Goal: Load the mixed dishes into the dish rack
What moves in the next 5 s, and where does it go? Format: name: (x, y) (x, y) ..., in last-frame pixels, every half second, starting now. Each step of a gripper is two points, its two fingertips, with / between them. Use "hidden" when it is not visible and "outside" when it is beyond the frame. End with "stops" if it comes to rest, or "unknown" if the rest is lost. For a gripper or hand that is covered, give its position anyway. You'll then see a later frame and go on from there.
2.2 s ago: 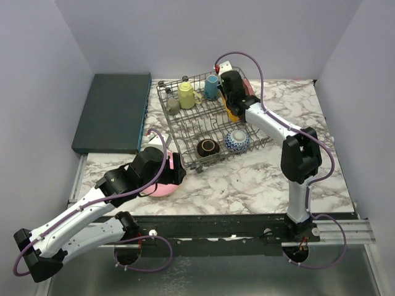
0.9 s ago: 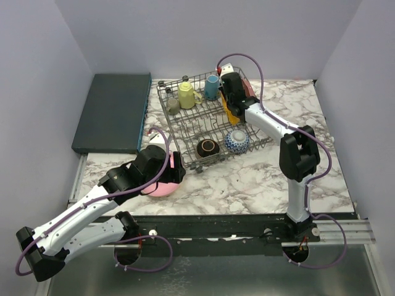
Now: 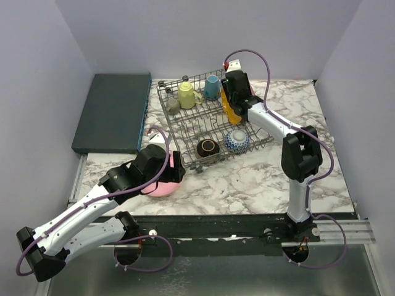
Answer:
dark brown bowl: (208, 149) (208, 149) (208, 149) (208, 149) (208, 149) (208, 149) (210, 149) (214, 149) stops
robot's left gripper: (168, 168)/(184, 170) (167, 168)/(184, 170) (167, 168)/(184, 170) (169, 169)/(185, 170) (176, 164)/(182, 163) (177, 155)/(182, 154) (183, 156)/(184, 156) (193, 159)/(193, 159) (193, 159)/(198, 158) (180, 160)/(191, 158) (173, 172)/(185, 169)
robot's right gripper: (234, 92)/(245, 89) (232, 89)/(246, 86) (232, 93)/(247, 92) (234, 114)/(248, 113) (237, 134)/(250, 133) (239, 141)/(251, 141) (239, 145)/(252, 144) (240, 148)/(252, 147) stops

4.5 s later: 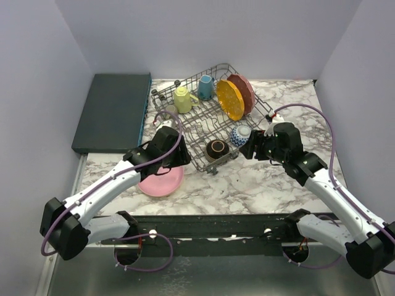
smooth pink plate: (160, 175) (160, 175) (159, 175) (157, 179) (156, 186) (158, 188) (162, 186) (165, 185) stops
robot's left gripper: (178, 160)/(190, 158) (173, 173)/(185, 170) (174, 183)/(185, 181) (179, 186)/(182, 186) (181, 184)/(181, 184) (182, 180)/(182, 180) (183, 180)/(183, 180) (181, 184)/(181, 184) stops
robot's right gripper: (241, 149)/(253, 148) (241, 149)/(253, 148) (241, 149)/(253, 149) (241, 149)/(253, 149) (241, 149)/(253, 149) (238, 151)/(250, 151) (228, 158)/(238, 157) (205, 160)/(214, 158) (186, 162)/(195, 162) (174, 171)/(184, 171) (176, 175)/(181, 175)

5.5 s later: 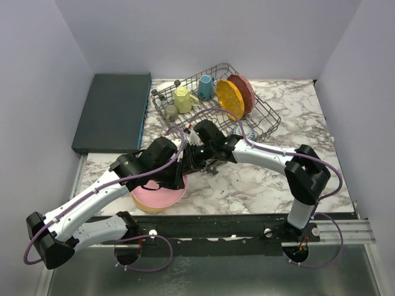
smooth pink plate: (159, 183) (162, 181) (181, 162) (198, 139) (209, 114) (212, 108) (215, 102) hidden hidden hidden hidden
robot's left gripper: (182, 186)/(184, 186) (179, 181)/(193, 184) (186, 166)/(204, 172) (183, 159)/(202, 166) (177, 166)/(195, 172) (170, 164)/(189, 170) (167, 166)/(186, 173) (163, 166)/(182, 173) stops
robot's right gripper: (178, 176)/(179, 176) (183, 173)/(184, 173) (197, 160)/(198, 160) (219, 128)/(220, 128) (231, 108)/(232, 108) (227, 94)/(228, 93) (225, 94)/(226, 94) (225, 95)/(226, 94) (223, 100)/(224, 99) (223, 102)/(224, 101) (223, 104)/(225, 103)

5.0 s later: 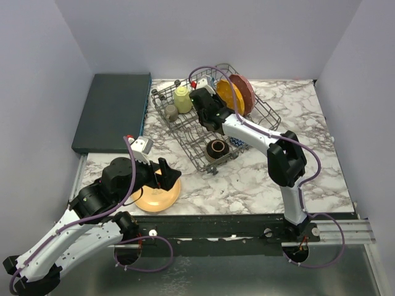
robot's left gripper: (161, 165)/(180, 172) (161, 165)/(180, 172) (161, 165)/(181, 171) (161, 165)/(181, 171) (164, 166)/(184, 171) (167, 168)/(189, 168) (167, 180)/(188, 176) (168, 188)/(186, 185) (171, 191)/(186, 189) (172, 195)/(187, 194) (170, 195)/(183, 196)
robot's right gripper: (223, 104)/(225, 103) (220, 110)/(225, 106) (216, 109)/(226, 104) (211, 108)/(226, 102) (213, 107)/(231, 102) (221, 115)/(240, 110) (224, 123)/(243, 118) (228, 128)/(247, 124) (229, 135)/(247, 131) (230, 138)/(248, 134) (231, 139)/(248, 136)

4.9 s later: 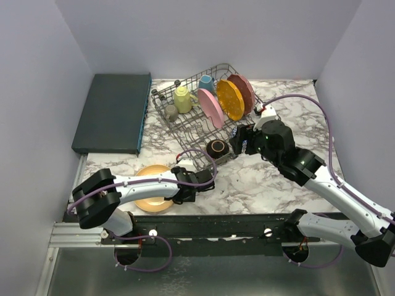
pale orange plate: (154, 189) (154, 189) (151, 191) (159, 189) (166, 186) (169, 180) (172, 178) (172, 176) (168, 176) (165, 176) (170, 171)
robot's left gripper: (171, 196)/(185, 197) (170, 194)/(179, 195) (174, 194)/(176, 195) (179, 192)/(179, 192) (189, 187)/(189, 187) (191, 186)/(191, 186) (193, 185)/(193, 185) (194, 184)/(194, 184) (192, 185)/(192, 185) (189, 182)/(198, 186) (184, 176)/(200, 183)
robot's right gripper: (231, 139)/(248, 135) (230, 141)/(248, 137) (229, 142)/(246, 139) (228, 142)/(245, 139) (222, 145)/(238, 141) (206, 156)/(220, 153) (192, 160)/(203, 158) (185, 166)/(195, 164) (188, 165)/(191, 165) (191, 165)/(191, 165) (193, 165)/(193, 165)

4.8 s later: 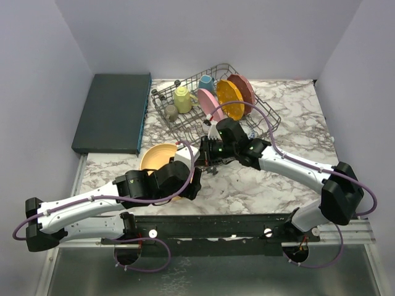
pale orange plate: (167, 172) (175, 170) (184, 149) (196, 123) (195, 118) (199, 109) (205, 104) (206, 105) (206, 109) (203, 112) (200, 110)
robot's left gripper: (187, 179)/(200, 186) (185, 171)/(202, 178) (183, 167)/(201, 173) (178, 170)/(195, 176) (174, 172)/(191, 177) (170, 173)/(187, 179) (167, 174)/(183, 180) (165, 174)/(180, 179) (164, 174)/(180, 180) (190, 167)/(204, 175) (231, 166)/(239, 176)
robot's right gripper: (191, 165)/(191, 165) (197, 162)/(197, 162) (208, 142)/(208, 142) (222, 117)/(222, 117) (221, 109)/(221, 109) (213, 103)/(213, 103) (206, 94)/(206, 94) (211, 97)/(211, 97) (212, 99)/(212, 99) (208, 103)/(208, 103) (213, 101)/(213, 101)

